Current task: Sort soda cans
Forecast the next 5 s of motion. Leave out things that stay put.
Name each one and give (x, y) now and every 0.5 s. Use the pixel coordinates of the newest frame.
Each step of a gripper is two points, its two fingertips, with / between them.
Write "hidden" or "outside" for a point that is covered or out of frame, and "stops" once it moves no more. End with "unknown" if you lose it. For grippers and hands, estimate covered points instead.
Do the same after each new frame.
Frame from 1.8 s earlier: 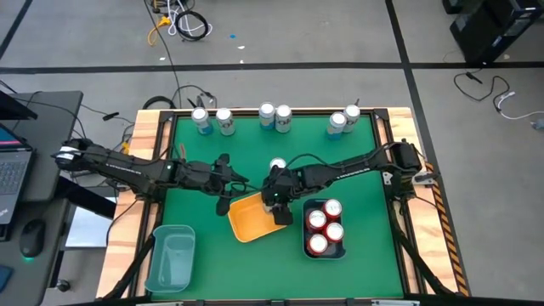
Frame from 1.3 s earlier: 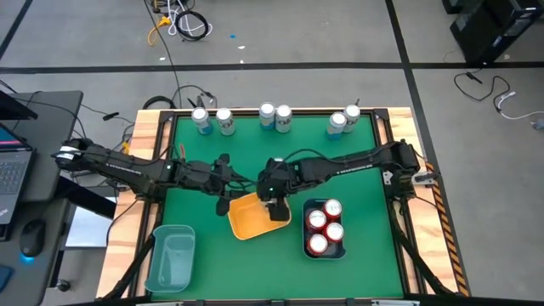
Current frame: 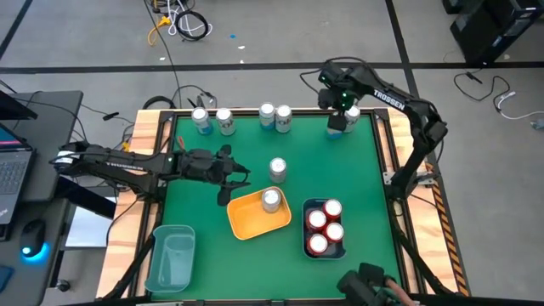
blue and silver can: (336, 126) (328, 127) (320, 128) (307, 135) (275, 168) (252, 193) (248, 201) (248, 203) (247, 204) (246, 205) (248, 208)
robot's left gripper: (250, 172)/(250, 183) (250, 171)/(250, 183) (250, 170)/(251, 182) (244, 164)/(244, 176) (233, 158)/(235, 169) (232, 156)/(234, 168) (220, 155)/(223, 166) (219, 165)/(223, 174) (224, 171)/(226, 181) (229, 171)/(231, 180) (236, 177)/(237, 186)
robot's right gripper: (334, 122)/(337, 107) (335, 130)/(338, 114) (333, 134)/(336, 121) (309, 135)/(311, 119) (278, 181)/(277, 162) (257, 198)/(254, 180) (257, 207)/(254, 190) (255, 209)/(251, 193) (250, 209)/(246, 188) (252, 199)/(248, 184) (264, 207)/(264, 207)

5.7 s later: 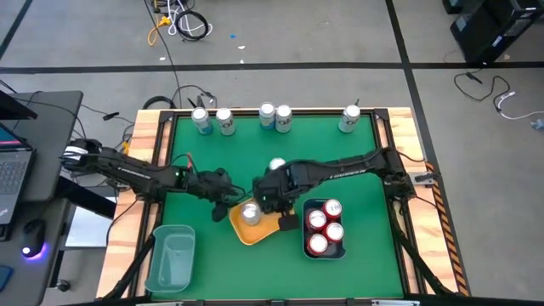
robot's left gripper: (239, 196)/(240, 205) (243, 204)/(244, 213) (244, 197)/(245, 206) (219, 146)/(224, 154) (200, 122)/(201, 122) (194, 110)/(204, 119) (189, 105)/(201, 113) (193, 110)/(205, 117) (195, 111)/(206, 117) (196, 112)/(208, 118) (199, 113)/(210, 120)
robot's right gripper: (276, 209)/(276, 209) (278, 217)/(278, 217) (281, 209)/(281, 209) (288, 174)/(288, 174) (290, 166)/(290, 166) (292, 169)/(292, 169) (294, 172)/(294, 172) (296, 174)/(296, 174) stops

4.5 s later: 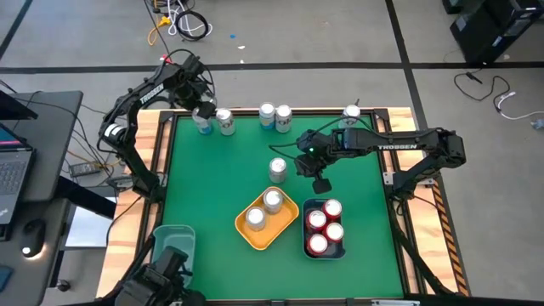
blue and silver can: (203, 122) (205, 122) (206, 123) (206, 123) (206, 123) (211, 123) (225, 123) (245, 142) (267, 186) (275, 219) (271, 223)
robot's left gripper: (196, 112)/(208, 118) (199, 113)/(210, 120) (197, 113)/(208, 120) (196, 116)/(208, 125) (201, 112)/(213, 121) (196, 115)/(206, 123) (208, 100)/(218, 111) (238, 127)/(244, 143) (266, 178)/(265, 198) (273, 204)/(269, 222) (272, 207)/(268, 224)
robot's right gripper: (298, 174)/(298, 174) (299, 175)/(299, 175) (299, 175)/(299, 175) (300, 175)/(300, 175) (301, 176)/(301, 176) (301, 176)/(301, 176) (305, 170)/(305, 170) (316, 155)/(316, 155) (319, 151)/(319, 151) stops

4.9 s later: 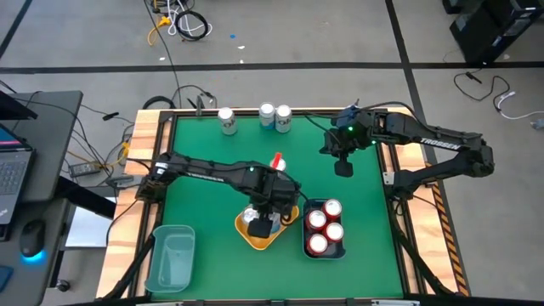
orange tray: (267, 218) (265, 218) (261, 216) (257, 213) stops
blue and silver can: (252, 218) (246, 217) (241, 215) (238, 212) stops
blue and silver can: (272, 223) (269, 225) (260, 224) (254, 222) stops
robot's left gripper: (272, 208)/(268, 225) (269, 212)/(265, 230) (263, 212)/(259, 229) (257, 211)/(254, 228) (253, 209)/(250, 231) (260, 195)/(256, 217) (252, 195)/(251, 197) (258, 172)/(258, 172) (237, 181)/(237, 181) (218, 197)/(218, 197) (219, 210)/(219, 210)
robot's right gripper: (321, 153)/(321, 153) (322, 153)/(322, 153) (322, 153)/(322, 153) (322, 154)/(322, 154) (322, 154)/(322, 154) (321, 153)/(321, 153) (313, 154)/(313, 154) (306, 162)/(306, 162) (289, 182)/(289, 182) (285, 196)/(285, 196) (281, 201)/(281, 201)

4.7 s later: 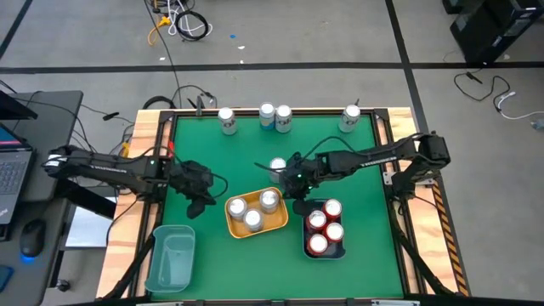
orange tray: (257, 212) (259, 211) (261, 210) (263, 209) (264, 207) (266, 205) (269, 203) (272, 201) stops
blue and silver can: (269, 201) (267, 200) (265, 198) (265, 196) (271, 196) (271, 195) (273, 193) (274, 191) (276, 191) stops
blue and silver can: (238, 209) (241, 208) (243, 206) (246, 204) (247, 202) (249, 201) (252, 198) (252, 195) (255, 194) stops
blue and silver can: (253, 220) (256, 218) (259, 216) (262, 214) (264, 212) (264, 211) (266, 209) (258, 212) (265, 208) (270, 207) (270, 206)
robot's left gripper: (216, 204)/(216, 204) (225, 216)/(225, 216) (234, 222)/(234, 222) (239, 216)/(239, 216) (240, 214)/(240, 214) (243, 214)/(243, 214) (245, 210)/(245, 210) (247, 206)/(247, 206) (248, 205)/(248, 205) stops
robot's right gripper: (283, 199)/(283, 199) (279, 202)/(279, 202) (276, 203)/(276, 203) (277, 201)/(277, 201) (281, 202)/(281, 202) (282, 199)/(282, 199) (277, 206)/(277, 206) (273, 209)/(273, 209) (278, 203)/(278, 203) (273, 205)/(273, 192) (270, 214)/(268, 194)

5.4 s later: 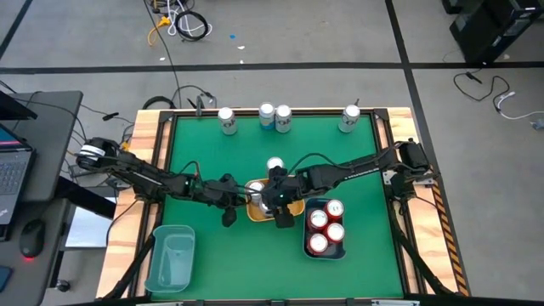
robot's right gripper: (268, 213)/(266, 197) (266, 210)/(264, 196) (262, 207)/(262, 193) (266, 209)/(266, 192) (261, 206)/(259, 184) (265, 149)/(267, 130) (262, 115)/(269, 100) (261, 114)/(269, 101) (262, 115)/(268, 103) (260, 118)/(266, 106) (261, 105)/(266, 92)

